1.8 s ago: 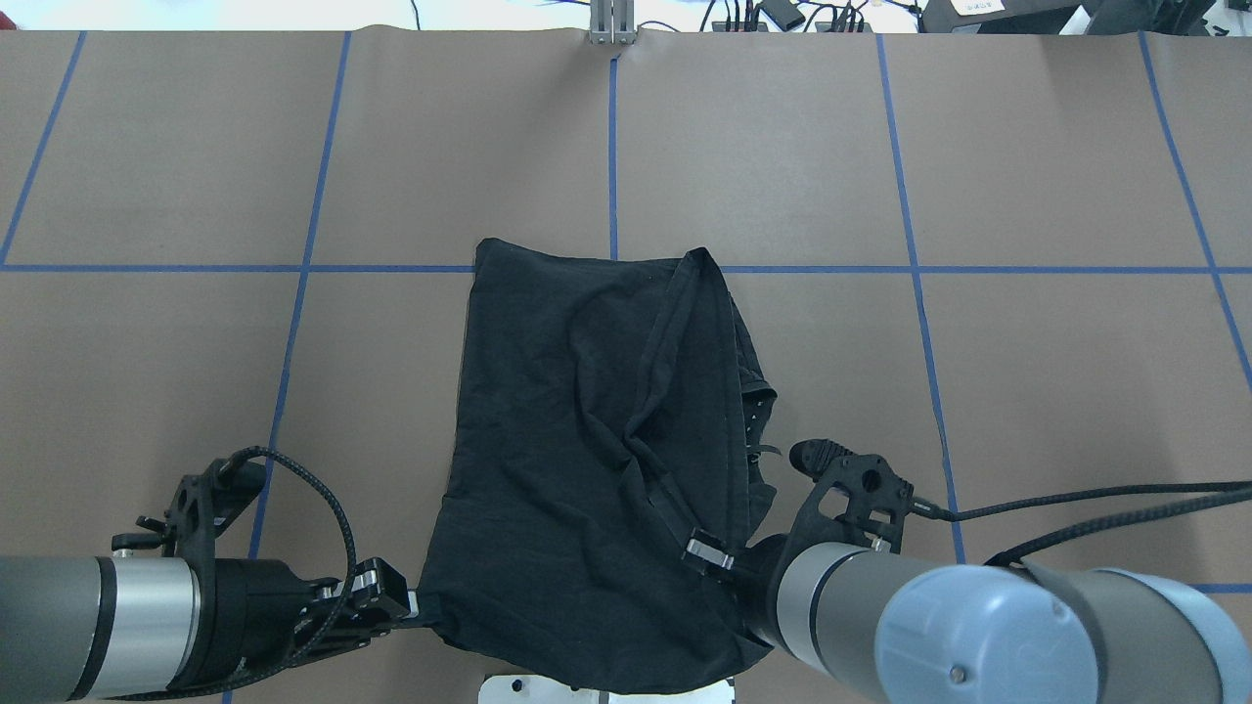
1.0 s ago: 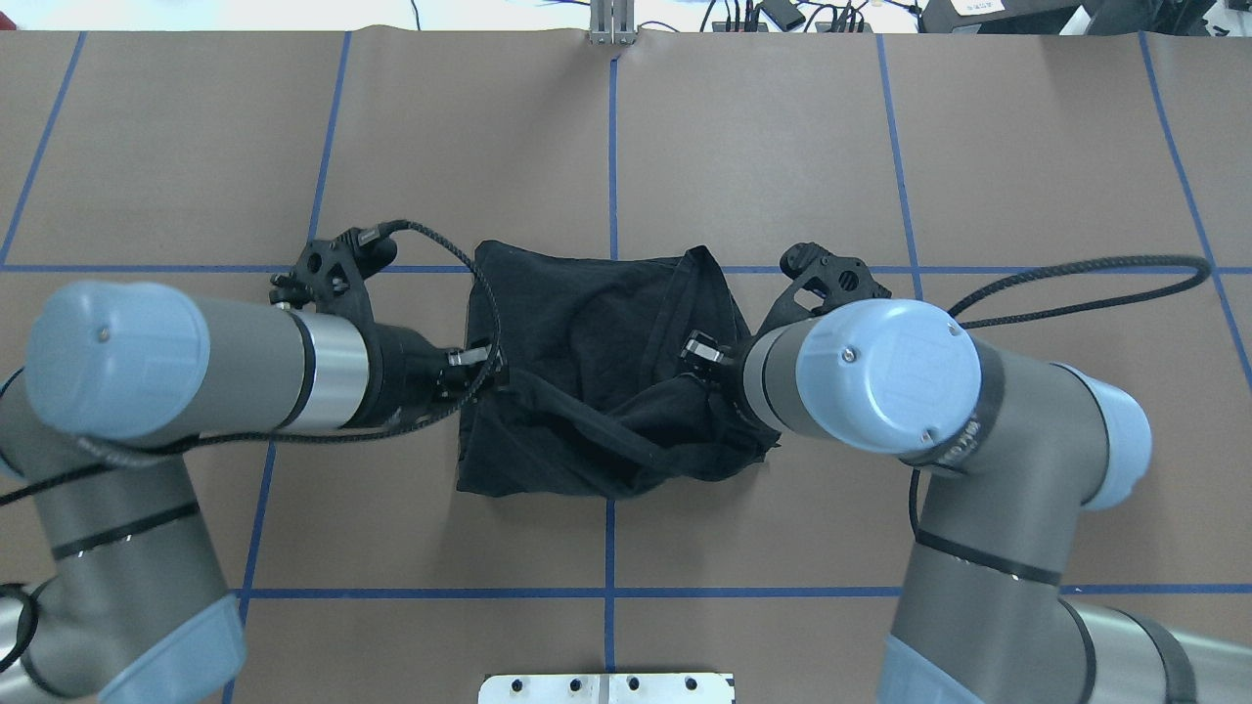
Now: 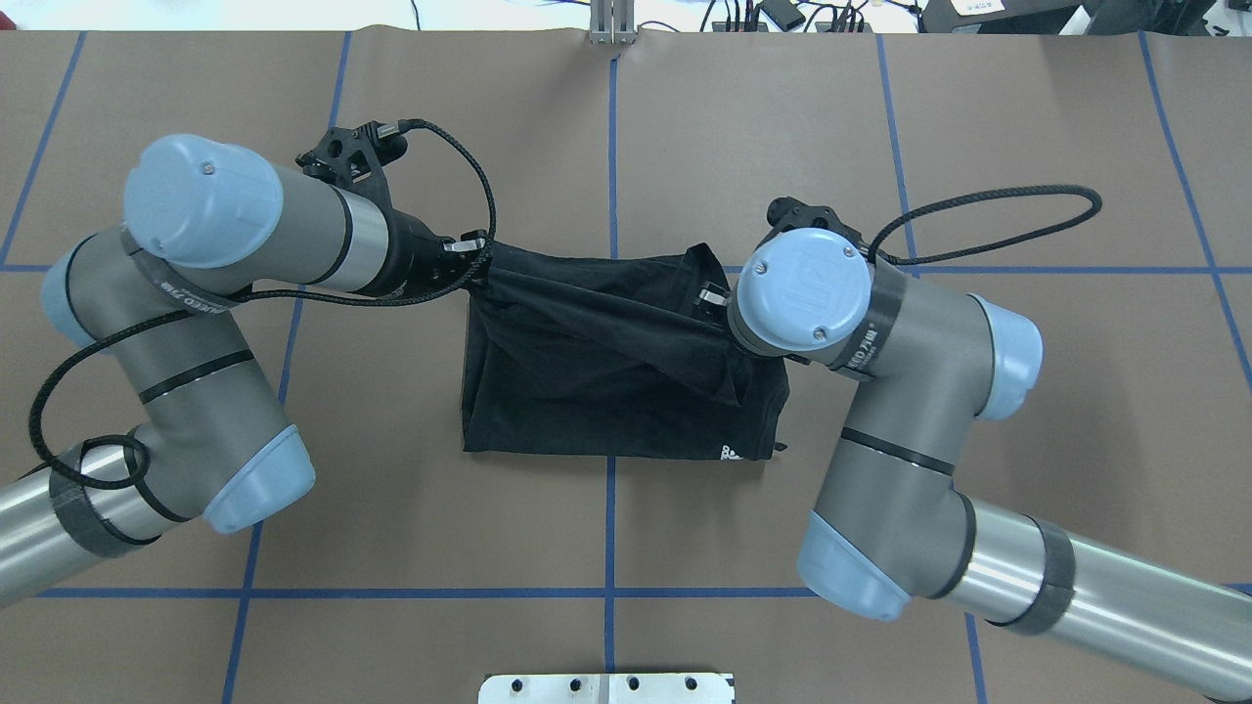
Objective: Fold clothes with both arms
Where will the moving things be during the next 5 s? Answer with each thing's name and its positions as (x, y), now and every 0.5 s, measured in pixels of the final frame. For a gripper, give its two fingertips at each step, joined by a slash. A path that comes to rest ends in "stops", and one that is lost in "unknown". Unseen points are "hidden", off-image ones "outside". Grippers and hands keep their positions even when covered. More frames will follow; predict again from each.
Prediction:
black garment with white logo: (618, 354) (614, 343) (612, 333) (612, 329) (612, 329) (612, 329) (613, 328) (614, 322) stops
robot's left gripper: (483, 280)/(485, 280) (475, 264)/(476, 263) (479, 230)/(481, 229) (448, 215)/(507, 194) (442, 213)/(508, 190) (441, 213)/(507, 190) (442, 212)/(508, 190) (449, 218)/(515, 196) (445, 220)/(511, 198) (402, 221)/(470, 218) (286, 184)/(353, 209)
robot's right gripper: (740, 329)/(744, 331) (704, 282)/(707, 284) (707, 246)/(717, 252) (669, 199)/(719, 228) (621, 270)/(686, 299) (637, 340)/(654, 345) (671, 313)/(671, 313) (684, 241)/(684, 241) (713, 151)/(713, 151) (747, 154)/(758, 155) (876, 179)/(936, 178)

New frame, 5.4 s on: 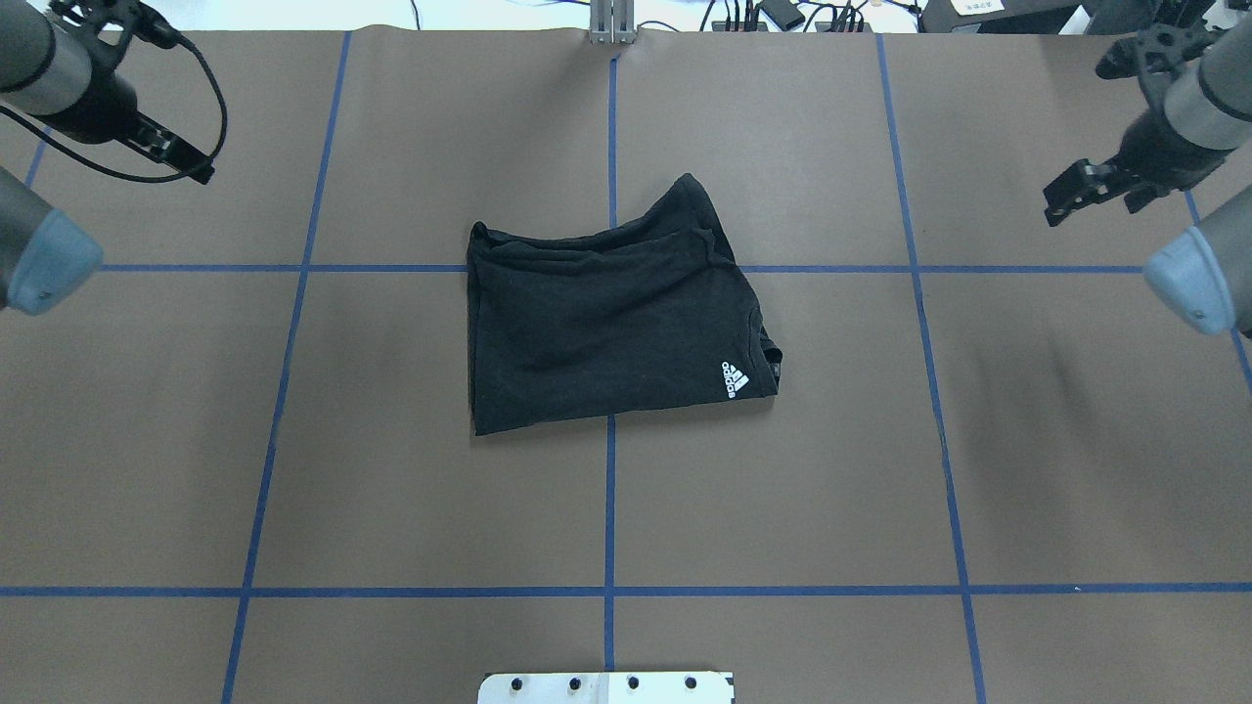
robot's left gripper: (141, 141)/(207, 177) outside/(6, 163) outside outside outside outside outside outside stops
robot's right gripper: (1053, 221)/(1128, 209) outside outside outside outside outside outside outside outside outside outside

